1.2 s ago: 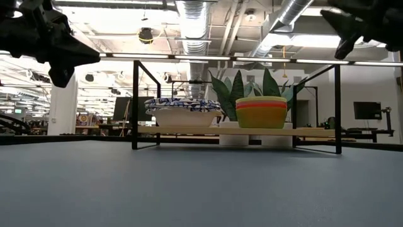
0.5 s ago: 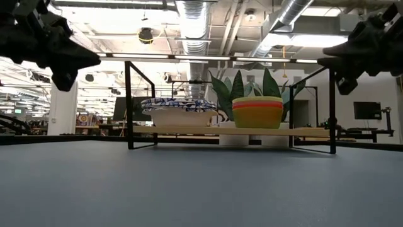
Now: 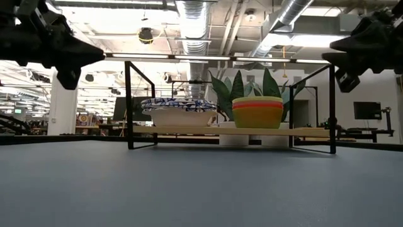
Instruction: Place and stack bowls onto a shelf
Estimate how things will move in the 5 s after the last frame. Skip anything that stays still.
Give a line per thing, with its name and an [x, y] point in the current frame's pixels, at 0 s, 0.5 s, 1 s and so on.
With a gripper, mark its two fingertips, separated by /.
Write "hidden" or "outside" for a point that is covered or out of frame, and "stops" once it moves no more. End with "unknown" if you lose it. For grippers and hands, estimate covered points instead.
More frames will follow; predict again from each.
robot's right gripper: [329, 45]/[322, 56] [347, 41]/[336, 52] [350, 44]/[338, 55] stops

